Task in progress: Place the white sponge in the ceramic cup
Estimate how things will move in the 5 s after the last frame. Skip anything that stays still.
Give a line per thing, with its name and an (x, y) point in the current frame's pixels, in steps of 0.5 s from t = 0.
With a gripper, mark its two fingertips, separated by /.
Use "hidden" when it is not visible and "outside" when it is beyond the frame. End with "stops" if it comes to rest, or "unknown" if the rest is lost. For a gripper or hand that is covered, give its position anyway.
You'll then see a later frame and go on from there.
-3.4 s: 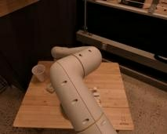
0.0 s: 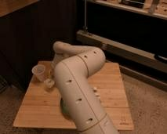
white sponge: (49, 83) (50, 80) (50, 78) (49, 75) (49, 75) (49, 74) (49, 74) stops
robot's right gripper: (49, 78)/(56, 81) (53, 78)/(55, 79) (54, 76)/(55, 76) (54, 72)/(54, 73) (53, 71)/(54, 72) (54, 70)/(54, 71) (53, 69)/(54, 69) stops

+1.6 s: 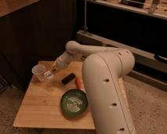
robot's right gripper: (53, 72)/(54, 73) (53, 71)/(54, 72) (54, 70)/(54, 71) (52, 68)/(54, 69) (52, 68)/(53, 68) (52, 68)/(53, 68) stops

